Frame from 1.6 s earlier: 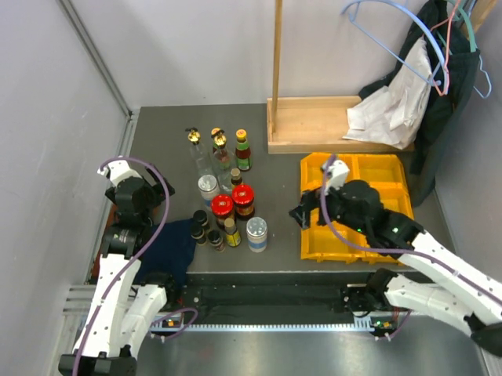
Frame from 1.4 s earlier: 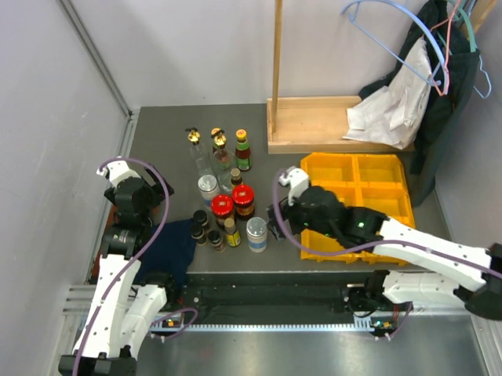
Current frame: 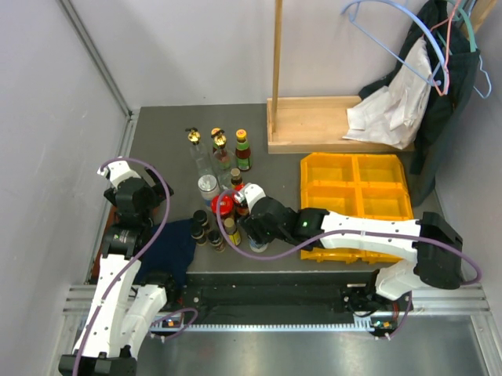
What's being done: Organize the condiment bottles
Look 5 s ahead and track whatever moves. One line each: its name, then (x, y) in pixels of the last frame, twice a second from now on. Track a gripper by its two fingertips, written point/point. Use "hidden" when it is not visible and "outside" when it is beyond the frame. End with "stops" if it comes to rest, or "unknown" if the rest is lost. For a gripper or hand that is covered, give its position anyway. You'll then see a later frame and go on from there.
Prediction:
silver-lid jar with blue label: (257, 234) (267, 228) hidden hidden hidden (327, 173) (335, 172) (338, 173) stops
robot's left gripper: (136, 196)/(162, 180) (136, 196)/(162, 180) (136, 196)/(162, 180) (135, 196)/(161, 181) (135, 196)/(161, 181) (135, 196)/(161, 181) (136, 196)/(162, 181) (138, 196)/(165, 182) (139, 196)/(166, 182) (176, 190)/(201, 186) (195, 191)/(218, 188)
robot's right gripper: (250, 234)/(262, 222) (270, 208)/(285, 198) (321, 163)/(340, 161) (321, 154)/(338, 153) (314, 162)/(331, 161) (322, 169)/(338, 169) (332, 165)/(349, 167) (329, 167)/(354, 171) (334, 168)/(364, 172) (338, 174)/(369, 178) (331, 184)/(360, 187)

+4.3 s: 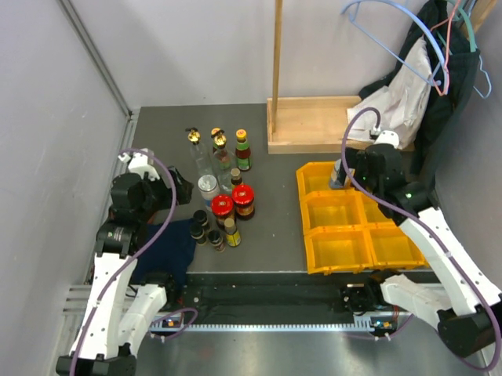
silver-lid jar with blue label: (209, 192) (209, 192) (209, 192) (209, 192) (209, 189) (204, 175) (202, 178) (255, 193) (297, 192) (315, 175) (316, 172)
robot's left gripper: (166, 189)/(192, 184) (190, 189)/(213, 186) (196, 190)/(221, 188) (198, 186)/(219, 184) (200, 186)/(218, 183) (187, 162)/(207, 161) (185, 168)/(204, 172) (247, 176)/(256, 188) (292, 171)/(307, 179) (311, 154)/(327, 161) (312, 163)/(328, 171)
robot's right gripper: (340, 172)/(370, 177) (332, 183)/(361, 186) (331, 188)/(360, 190) (332, 188)/(361, 191) (332, 188)/(361, 191) (335, 187)/(364, 191) (340, 188)/(370, 192) (347, 187)/(377, 193) (360, 186)/(390, 196) (370, 193)/(402, 204) (377, 194)/(410, 206)

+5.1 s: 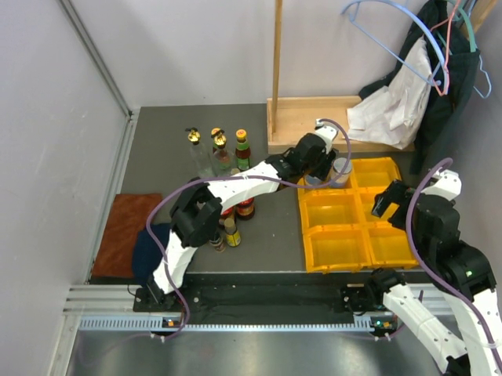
small yellow-label bottle: (232, 233) (232, 233) (232, 233) (232, 233) (232, 233) (232, 233) (232, 233) (232, 233) (232, 233) (235, 234) (245, 224)
robot's left gripper: (312, 159)/(328, 167) (310, 154)/(326, 162) (300, 152)/(324, 163) (290, 134)/(318, 146) (231, 169)/(261, 173) (193, 181)/(224, 178) (162, 184)/(192, 175) (157, 193)/(185, 182) stops
robot's right gripper: (378, 195)/(411, 206) (380, 196)/(413, 207) (379, 196)/(412, 207) (376, 197)/(408, 207) (343, 202)/(371, 206) (286, 215)/(313, 206) (239, 221)/(263, 204) (222, 228)/(241, 212) (220, 228)/(233, 216) (228, 225)/(234, 221) (239, 221)/(245, 216)

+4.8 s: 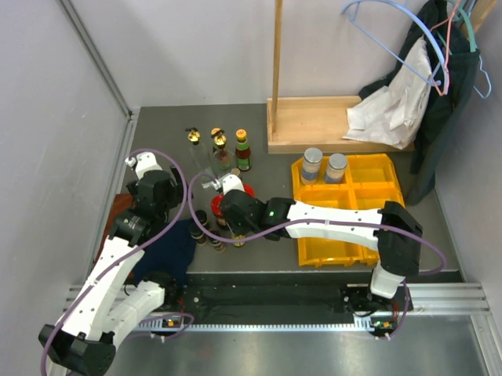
small yellow-label bottle: (237, 234) (254, 212) hidden (341, 205) stops
robot's left gripper: (156, 196)/(184, 185) (156, 196)/(184, 185) (161, 194)/(189, 186) (164, 192)/(193, 184) (164, 191)/(193, 184) (166, 191)/(194, 184) (188, 192)/(215, 191) (216, 182)/(240, 181) (227, 176)/(246, 173) (231, 175)/(245, 173) (233, 175)/(242, 174)
robot's right gripper: (231, 225)/(237, 220) (258, 200)/(266, 196) (328, 187)/(337, 187) (342, 193)/(350, 194) (341, 198)/(349, 199) (330, 195)/(357, 199) (333, 185)/(364, 190) (336, 187)/(367, 192) (340, 193)/(371, 199) (343, 197)/(373, 202) (344, 198)/(375, 203)

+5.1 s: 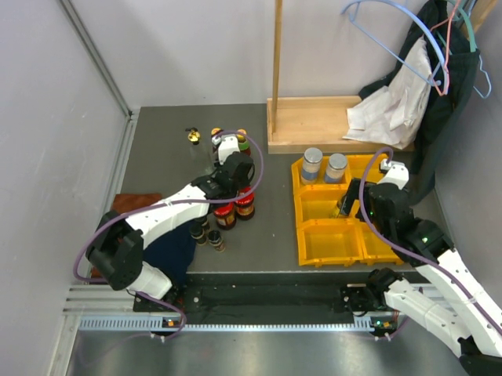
small yellow-label bottle: hidden (262, 181) (293, 201) (311, 204) (319, 204) stops
robot's left gripper: (234, 176)/(243, 174) (252, 170)/(262, 170) (288, 185)/(297, 190) (313, 189)/(320, 195) (317, 196)/(324, 201) (318, 192)/(330, 201) (314, 180)/(339, 197) (237, 185)/(267, 191) (188, 211)/(219, 209) (180, 230)/(209, 221) (171, 219)/(198, 207)
robot's right gripper: (344, 198)/(375, 203) (348, 197)/(379, 203) (353, 198)/(384, 206) (359, 200)/(390, 208) (361, 201)/(393, 209) (362, 201)/(393, 210) (364, 200)/(396, 208) (347, 203)/(378, 207) (329, 202)/(358, 206) (310, 205)/(337, 200) (248, 229)/(269, 210)

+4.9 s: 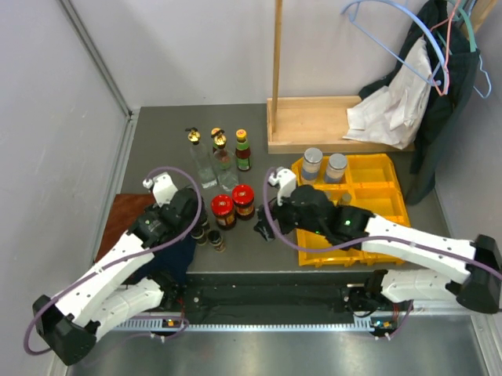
robot's left gripper: (171, 221)/(198, 208) (163, 214)/(189, 200) (154, 217)/(179, 200) (157, 217)/(181, 201) (159, 215)/(184, 200) (161, 213)/(186, 199) stops
robot's right gripper: (255, 227)/(276, 209) (212, 240)/(229, 220) (207, 242)/(221, 226) (210, 241)/(216, 233) (219, 234)/(227, 226) (260, 216)/(270, 210) (337, 190)/(350, 191) (371, 189)/(383, 194) (367, 188)/(377, 194) (363, 188)/(372, 193) (357, 187)/(377, 197)

